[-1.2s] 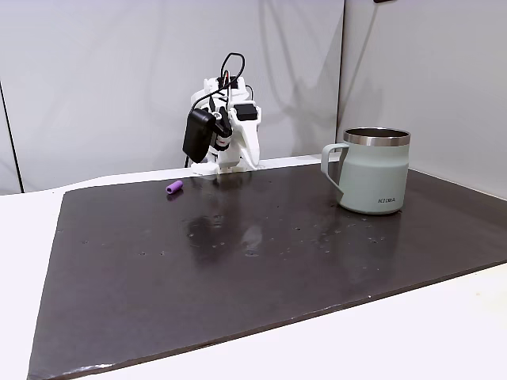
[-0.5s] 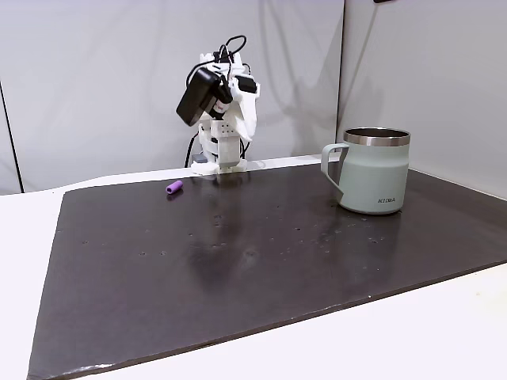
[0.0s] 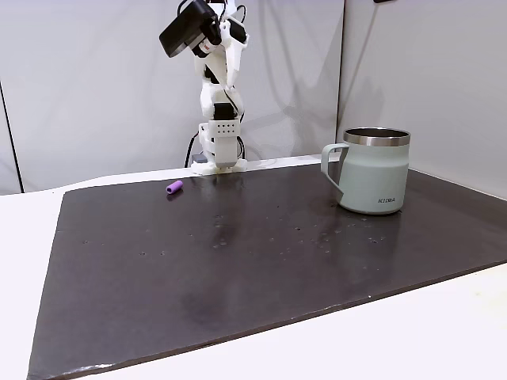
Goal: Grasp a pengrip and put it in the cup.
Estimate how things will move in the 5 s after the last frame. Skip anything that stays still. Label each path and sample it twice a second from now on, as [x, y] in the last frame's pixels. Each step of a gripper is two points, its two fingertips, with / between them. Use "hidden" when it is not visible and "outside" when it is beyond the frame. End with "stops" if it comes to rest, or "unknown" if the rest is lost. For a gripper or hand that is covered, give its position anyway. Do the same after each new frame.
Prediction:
purple pen grip: [174, 187] [174, 187] [174, 187] [174, 187] [174, 187] [174, 187] [174, 187] [171, 187] [184, 175] [229, 147] [274, 118]
white robot gripper: [227, 89]/[230, 87] [202, 103]/[208, 101] [176, 126]/[196, 124] [164, 151]/[191, 151] [163, 171]/[191, 170] [163, 182]/[192, 181] [163, 189]/[187, 188] [164, 190]/[178, 190] [181, 178]/[189, 177] [226, 149]/[233, 148] [271, 121]/[278, 118]

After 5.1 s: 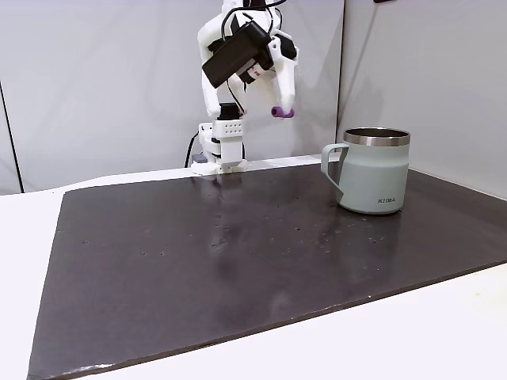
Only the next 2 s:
purple pen grip: [283, 112] [329, 110] [362, 109] [375, 109] hidden
white robot gripper: [280, 115]/[287, 112] [326, 114]/[334, 110] [358, 114]/[367, 108] [375, 114]/[388, 102] [378, 114]/[399, 93]

